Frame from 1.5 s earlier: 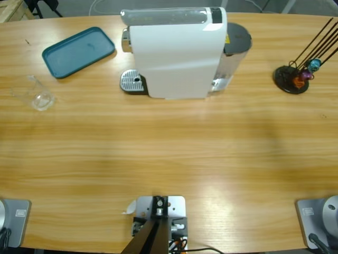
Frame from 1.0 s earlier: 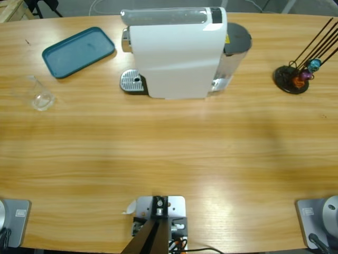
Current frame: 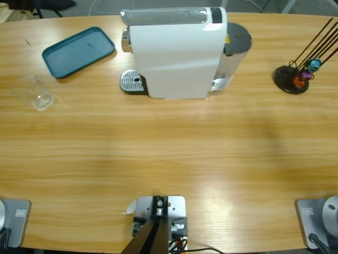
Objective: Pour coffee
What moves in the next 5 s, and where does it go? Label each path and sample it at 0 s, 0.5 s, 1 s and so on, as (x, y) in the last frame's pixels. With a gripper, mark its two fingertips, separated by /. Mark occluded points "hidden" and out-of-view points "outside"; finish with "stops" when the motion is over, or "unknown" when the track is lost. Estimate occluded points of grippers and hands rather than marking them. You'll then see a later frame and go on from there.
silver coffee machine lid: (164, 16) (164, 16) (164, 16) (177, 12) (190, 9) (201, 6) stops
robot's left gripper: (60, 2)/outside (106, 27)/(120, 6) (123, 16)/(123, 16) (119, 11)/(119, 11) outside outside outside/(4, 114) (5, 91)/(25, 133) (19, 78)/(41, 116) (22, 76)/(44, 113) (24, 77)/(45, 114)
robot's right gripper: outside outside outside outside outside outside outside (330, 76)/outside (314, 70)/(335, 73) (315, 71)/(322, 72) (320, 70)/(323, 70)

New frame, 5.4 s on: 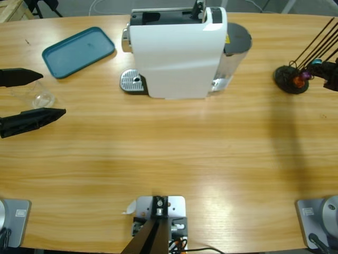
blue coffee capsule: (315, 66) (314, 66) (314, 66) (314, 66) (314, 66) (313, 65) (312, 65) (312, 65) (330, 47) hidden (307, 19)
robot's left gripper: (26, 79)/(45, 116) (26, 79)/(45, 117) (26, 80)/(45, 117) (30, 82)/(48, 119) (32, 81)/(50, 117) (34, 82)/(53, 118) (37, 83)/(55, 118) (37, 82)/(56, 118) (38, 82)/(56, 118) (39, 83)/(56, 118) (38, 98)/(55, 133)
robot's right gripper: (306, 67)/(336, 72) (312, 69)/(322, 70) (318, 73)/(318, 73) (313, 79)/outside (311, 66)/outside (310, 65)/(324, 68) (316, 68)/(319, 68) (320, 68)/(320, 68) outside outside (331, 28)/(331, 28)

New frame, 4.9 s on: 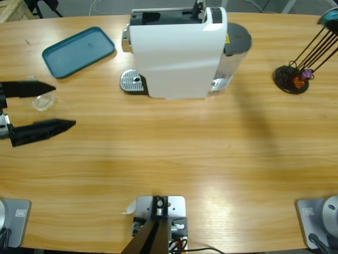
blue coffee capsule: (330, 17) (217, 27) (153, 18) (136, 8) (143, 6) hidden hidden hidden hidden hidden hidden
robot's left gripper: (39, 91)/(56, 127) (25, 99)/(42, 133) (16, 98)/(33, 135) (13, 103)/(29, 139) (13, 107)/(29, 143) (9, 105)/(25, 141) (7, 104)/(24, 140) (7, 104)/(24, 140) (3, 97)/(20, 133) outside/(13, 132) outside/(13, 135)
robot's right gripper: outside (240, 24)/(240, 24) outside outside outside (153, 7)/(153, 7) (147, 36)/outside (159, 4)/(159, 4) (216, 41)/(216, 41) outside outside

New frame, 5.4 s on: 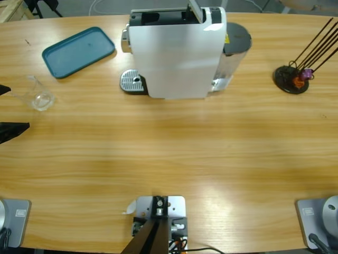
silver coffee machine lid: (195, 7) hidden (162, 12) (163, 15) stops
robot's left gripper: outside/(5, 132) outside/(5, 131) outside/(5, 131) outside/(4, 130) outside outside outside/(3, 85) outside/(23, 91) outside/(29, 84) (8, 89)/(35, 87) (23, 87)/(23, 87)
robot's right gripper: outside outside (144, 4)/(144, 4) (143, 15)/(143, 15) (130, 8)/outside (202, 47)/(245, 21) (227, 70)/(264, 40) (227, 82)/(262, 55) (216, 77)/(251, 53) (212, 76)/(247, 53) (213, 75)/(247, 54)

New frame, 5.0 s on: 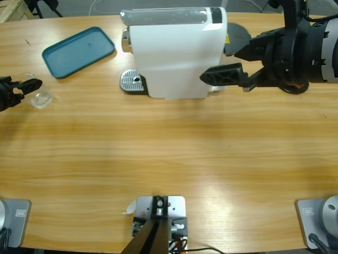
clear glass cup: (32, 91) (45, 84) (76, 69) (100, 64) (117, 68) (125, 70) stops
robot's left gripper: (23, 87)/(23, 87) (21, 78)/(21, 78) (64, 62)/(64, 62) (98, 61)/(98, 61) (117, 59)/(117, 59) (119, 61)/(119, 61) (114, 52)/(126, 72) (113, 45)/(130, 68) (96, 57)/(113, 82) (42, 78)/(64, 102) (36, 63)/(59, 92)
robot's right gripper: (213, 75)/(247, 54) (214, 76)/(248, 53) (247, 79)/(279, 53) (277, 96)/(307, 65) (289, 103)/(318, 70) (287, 103)/(316, 70) (286, 103)/(315, 71) (287, 101)/(316, 68) (289, 96)/(317, 65) outside outside

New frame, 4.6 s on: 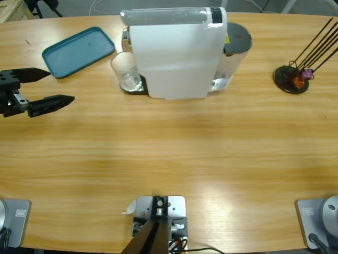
robot's left gripper: (38, 76)/(60, 102) (36, 62)/(59, 91) (48, 59)/(71, 88) (49, 59)/(71, 88) (50, 59)/(72, 87) (51, 59)/(73, 88) (50, 59)/(72, 87) (50, 59)/(72, 87) (50, 59)/(72, 87) (49, 58)/(71, 85) (37, 61)/(59, 90)
robot's right gripper: outside outside outside outside outside outside outside outside outside outside (266, 40)/(305, 21)

